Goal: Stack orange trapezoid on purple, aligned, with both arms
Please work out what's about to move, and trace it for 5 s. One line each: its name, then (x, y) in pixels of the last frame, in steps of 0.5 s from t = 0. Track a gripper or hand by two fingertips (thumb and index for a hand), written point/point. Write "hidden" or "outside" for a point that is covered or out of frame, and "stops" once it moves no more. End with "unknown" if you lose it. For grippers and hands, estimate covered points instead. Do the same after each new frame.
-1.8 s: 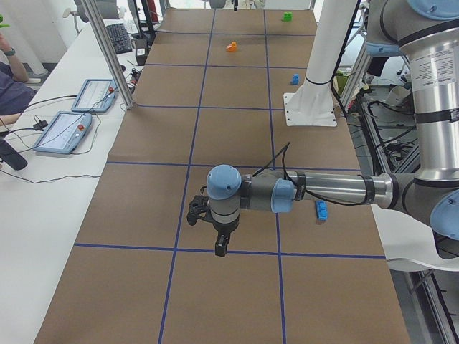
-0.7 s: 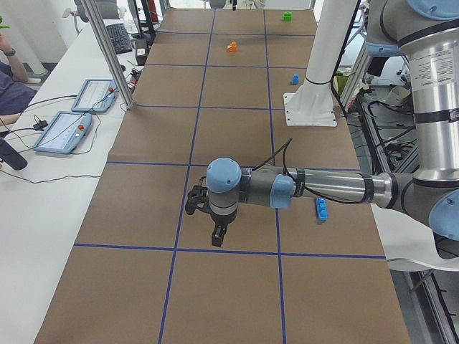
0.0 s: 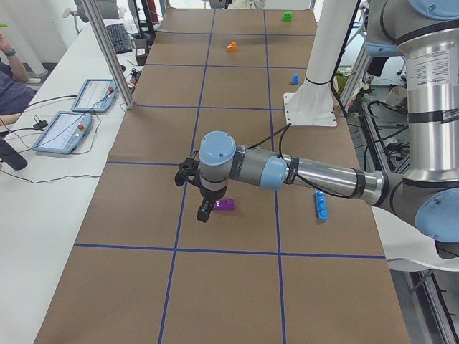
purple trapezoid block: (223, 205) (223, 205) (223, 205) (223, 205) (223, 205) (223, 204) (222, 203) (217, 178) (210, 151) (216, 128) (225, 107)
human hand: (0, 34)/(1, 29) (0, 34)/(1, 31) (0, 35)/(1, 32) (1, 35)/(2, 32) (2, 36)/(6, 33) (3, 37)/(9, 35) (4, 41)/(11, 38) (5, 41)/(11, 38) (5, 40)/(11, 37) (3, 39)/(8, 36) (1, 38)/(4, 34)
robot's left gripper: (205, 217)/(216, 195) (194, 204)/(206, 183) (203, 197)/(212, 177) (217, 203)/(221, 183) (223, 209)/(226, 192) (224, 212)/(227, 197) (224, 207)/(225, 200) (216, 190)/(217, 184) (207, 157)/(209, 152) (220, 127)/(221, 122) (227, 109)/(227, 105)
robot's right gripper: (225, 9)/(220, 2) (224, 10)/(218, 4) (221, 16)/(215, 11) (221, 20)/(216, 15) stops

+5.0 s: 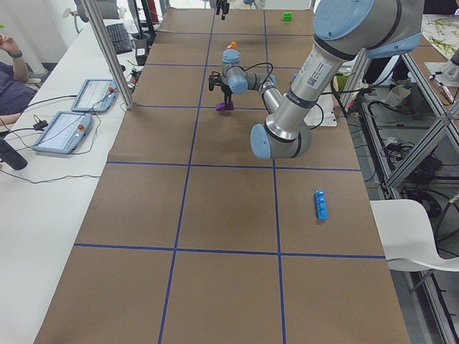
human hand: (1, 38)/(4, 34) (1, 39)/(4, 36) (2, 40)/(5, 37) (8, 45)/(13, 41) (16, 49)/(21, 45) (16, 49)/(21, 46) (12, 43)/(16, 39) (7, 35)/(10, 31) (9, 36)/(12, 32) (12, 41)/(16, 37) (17, 47)/(21, 43)
robot's left gripper: (227, 110)/(227, 105) (228, 107)/(228, 103) (228, 107)/(228, 103) (229, 109)/(229, 100) (226, 102)/(227, 90) (225, 99)/(229, 87) (213, 117)/(222, 104) (211, 122)/(220, 109) (210, 122)/(220, 109) (211, 123)/(220, 109) (209, 129)/(217, 115)
robot's right gripper: (222, 20)/(217, 15) (222, 20)/(217, 15) (222, 20)/(217, 15) (222, 20)/(217, 16) (222, 21)/(218, 16) (226, 28)/(223, 24) (227, 39)/(227, 34) (230, 44)/(231, 39) (232, 48)/(233, 43) (232, 49)/(233, 47) (229, 51)/(229, 49)

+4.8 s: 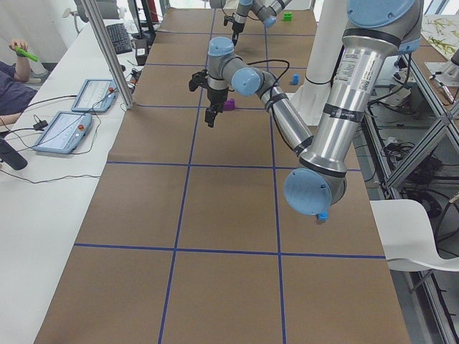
orange trapezoid block: hidden hidden (218, 61) (220, 68) (223, 81) (227, 93) stops
human hand: (15, 47)/(19, 43) (20, 47)/(25, 44) (24, 48)/(30, 45) (26, 49)/(31, 46) (24, 49)/(30, 46) (23, 49)/(28, 46) (18, 43)/(22, 39) (20, 46)/(25, 42) (21, 48)/(26, 45) stops
robot's left gripper: (211, 126)/(220, 113) (202, 134)/(210, 119) (206, 167)/(212, 148) (203, 190)/(211, 170) stops
robot's right gripper: (231, 50)/(231, 48) (221, 54)/(221, 52) (217, 58)/(217, 56) (225, 70)/(225, 67) (227, 88)/(228, 85) (228, 95)/(228, 91) stops

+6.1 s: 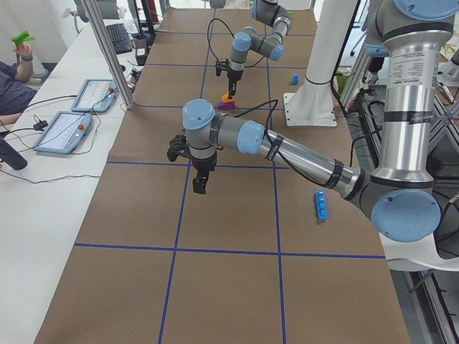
human hand: (18, 47)/(22, 43) (29, 50)/(34, 47) (40, 53)/(46, 51) (50, 58)/(55, 58) (52, 62)/(57, 62) stops
robot's left gripper: (203, 192)/(211, 172) (203, 192)/(211, 172) (202, 192)/(211, 172) (202, 192)/(211, 172) (202, 192)/(211, 172) (204, 194)/(212, 173) (207, 198)/(215, 177) (209, 207)/(216, 186) (205, 237)/(216, 213) (215, 260)/(223, 233) (213, 262)/(220, 235)
robot's right gripper: (229, 99)/(229, 95) (230, 100)/(229, 96) (230, 102)/(230, 98) (230, 105)/(229, 101) (232, 107)/(231, 97) (232, 92)/(231, 83) (218, 60)/(217, 52) (209, 27)/(206, 20) (213, 8)/(209, 1) (223, 6)/outside (228, 6)/outside

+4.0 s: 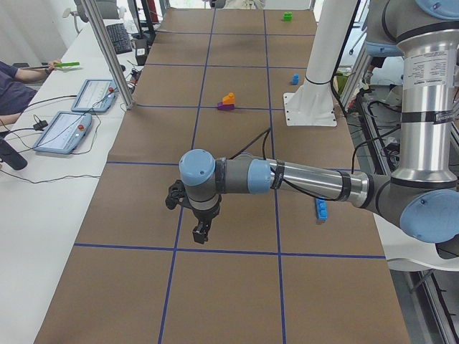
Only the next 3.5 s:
robot's left gripper: (205, 238)/(216, 214) (215, 260)/(223, 233) (213, 262)/(220, 235) (210, 258)/(217, 231) (209, 257)/(217, 231) (210, 258)/(217, 232) (211, 260)/(218, 234) (213, 262)/(220, 235)
robot's right gripper: (213, 8)/(209, 1) (224, 6)/(221, 0) (228, 6)/outside (229, 7)/(227, 1) stops

